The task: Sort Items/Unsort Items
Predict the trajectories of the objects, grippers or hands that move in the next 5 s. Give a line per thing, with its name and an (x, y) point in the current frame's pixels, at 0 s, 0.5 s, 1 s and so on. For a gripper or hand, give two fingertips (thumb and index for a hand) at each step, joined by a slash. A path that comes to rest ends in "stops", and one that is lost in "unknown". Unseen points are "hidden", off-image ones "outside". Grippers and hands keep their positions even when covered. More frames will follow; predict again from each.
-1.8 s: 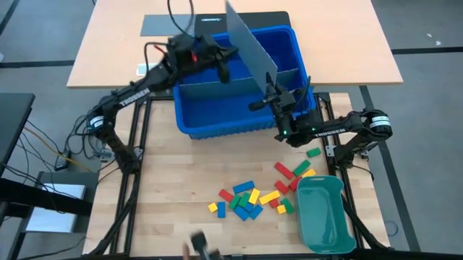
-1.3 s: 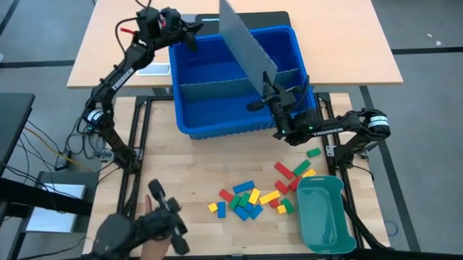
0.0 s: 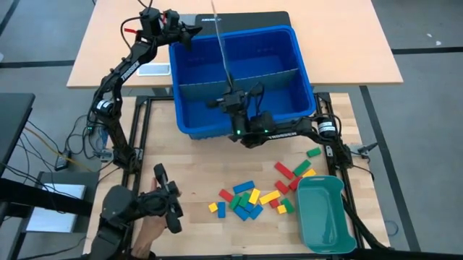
hand on the left: (178, 194)/(154, 179) (179, 194)/(154, 180) (176, 194)/(153, 181) (176, 195)/(154, 182) (176, 195)/(154, 183) (177, 195)/(154, 181) (178, 188)/(151, 181) (179, 185)/(147, 187) stops
robot's left gripper: (202, 28)/(202, 28) (202, 29)/(202, 29) (201, 33)/(201, 33) (199, 35)/(199, 35) (200, 35)/(200, 35) (200, 35)/(200, 35) (199, 28)/(200, 29) (200, 15)/(201, 25) stops

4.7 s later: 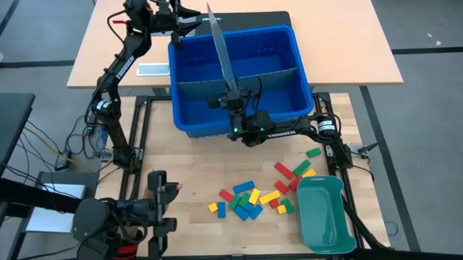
short gray divider panel: (223, 50) (224, 50) (228, 56) (231, 57) (231, 62) (230, 70) (230, 69) (228, 66) (228, 66) (229, 68) (229, 71)
robot's right gripper: (229, 73)/(235, 72) (231, 79)/(232, 79) (235, 88)/(235, 88) (236, 87)/(236, 87) (236, 89)/(236, 89) (233, 90)/(233, 90) stops

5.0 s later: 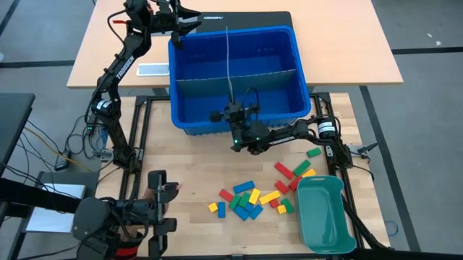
short gray divider panel: (229, 71) (223, 64) (224, 66) (221, 61) (221, 58) (224, 51) (224, 56) (225, 61) (226, 62) (228, 64) (229, 69)
hand on the left: (180, 186)/(147, 189) (180, 186)/(147, 189) (180, 186)/(147, 189) (181, 187)/(148, 188) (183, 186)/(152, 186) (189, 191)/(161, 181) (199, 197)/(174, 188) (207, 201)/(184, 192) (211, 201)/(190, 193) (214, 202)/(194, 193) (214, 202)/(194, 193)
robot's left gripper: (201, 14)/(201, 23) (201, 14)/(201, 23) (201, 14)/(201, 23) (201, 15)/(201, 24) (202, 15)/(203, 23) (208, 22)/(209, 25) (212, 35)/(212, 35) (222, 41)/(222, 41) stops
robot's right gripper: (230, 91)/(230, 91) (227, 89)/(227, 89) (229, 86)/(229, 86) (230, 86)/(230, 86) (232, 81)/(232, 81) (231, 75)/(231, 75) (231, 78)/(231, 78) (230, 86)/(230, 86) (231, 85)/(231, 85) (232, 89)/(232, 89) (228, 93)/(232, 92)

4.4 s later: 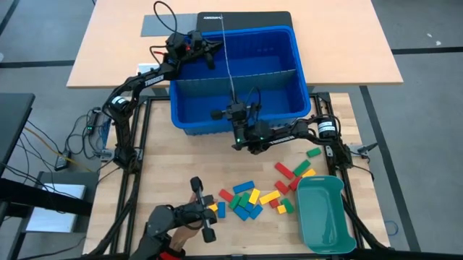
short gray divider panel: (228, 63) (229, 68) (230, 74) (231, 78) stops
hand on the left: (214, 202)/(194, 193) (214, 202)/(194, 193) (214, 202)/(193, 193) (213, 201)/(193, 192) (214, 200)/(191, 190) (212, 200)/(188, 189) (208, 205)/(183, 191) (204, 209)/(178, 193) (199, 221)/(173, 200) (195, 235)/(166, 210) outside
robot's left gripper: (225, 43)/(225, 43) (225, 43)/(225, 43) (225, 43)/(225, 43) (225, 43)/(225, 43) (225, 39)/(225, 39) (223, 24)/(223, 24) (215, 17)/(215, 17) (213, 23)/(213, 23) (212, 16)/(212, 16) (205, 11)/(205, 11) (199, 45)/(199, 45)
robot's right gripper: (232, 87)/(232, 87) (228, 92)/(231, 92) (229, 91)/(234, 90) (229, 92)/(236, 91) (228, 94)/(240, 92) (238, 96)/(239, 95) (228, 107)/(228, 107) (242, 81)/(242, 81) (268, 43)/(268, 43) (259, 29)/(259, 29) (232, 41)/(232, 41)

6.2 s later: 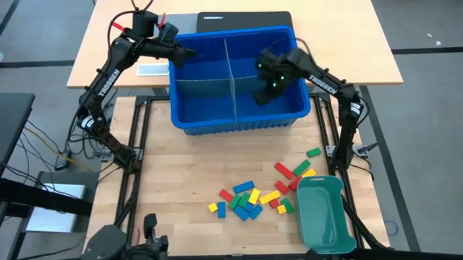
hand on the left: (163, 254)/(138, 229) (163, 254)/(138, 229) (170, 251)/(142, 226) (181, 246)/(158, 223) (200, 240)/(186, 220) (212, 236)/(202, 218) (213, 234)/(203, 218) (217, 236)/(207, 219) (217, 236)/(207, 219) (213, 238)/(203, 220) (208, 242)/(199, 223)
hand on the right: outside outside outside outside outside (247, 241)/(259, 226) (248, 239)/(259, 224) (248, 242)/(259, 226) (248, 245)/(259, 227) (252, 247)/(262, 229) (258, 249)/(267, 232)
robot's left gripper: (197, 54)/(197, 54) (197, 54)/(197, 54) (197, 52)/(197, 52) (204, 48)/(205, 49) (224, 59)/(224, 59) (230, 57)/(230, 57) (227, 61)/(227, 61) (233, 64)/(233, 64) (235, 60)/(235, 60) (232, 60)/(232, 60) (225, 67)/(225, 67)
robot's right gripper: (269, 100)/(270, 100) (265, 121)/(265, 121) (254, 106)/(254, 106) (243, 65)/(245, 64) (236, 61)/(236, 61) (231, 59)/(231, 59) (234, 61)/(234, 61) (230, 62)/(230, 62) (228, 59)/(228, 59) (230, 53)/(231, 53) (245, 65)/(245, 65)

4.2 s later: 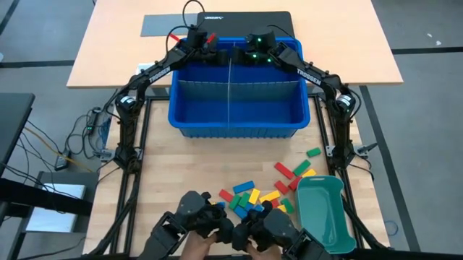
short gray divider panel: (229, 84) (229, 84) (229, 84) (230, 84) (231, 84) (231, 82) (232, 79) (233, 76) stops
hand on the left: (216, 235)/(205, 218) (211, 239)/(201, 221) (206, 243)/(198, 225) (213, 245)/(205, 227) (213, 244)/(203, 226) (213, 245)/(203, 226) (213, 244)/(203, 225) (213, 241)/(202, 224) (211, 238)/(200, 221) (210, 235)/(197, 218) (208, 233)/(195, 217)
hand on the right: (248, 245)/(260, 227) (254, 248)/(264, 230) (260, 251)/(268, 233) (252, 246)/(262, 230) (251, 244)/(261, 228) (251, 246)/(261, 230) stops
robot's left gripper: (234, 61)/(234, 61) (231, 59)/(231, 59) (225, 72)/(225, 72) (230, 78)/(230, 78) (233, 73)/(233, 73) (233, 71)/(233, 71) (235, 65)/(235, 65) (235, 64)/(235, 64) (233, 62)/(233, 62) (233, 61)/(233, 61) (231, 59)/(231, 59)
robot's right gripper: (228, 58)/(229, 58) (234, 49)/(237, 49) (241, 74)/(242, 74) (236, 78)/(236, 78) (231, 73)/(231, 73) (230, 71)/(230, 71) (230, 66)/(230, 66) (230, 64)/(230, 64) stops

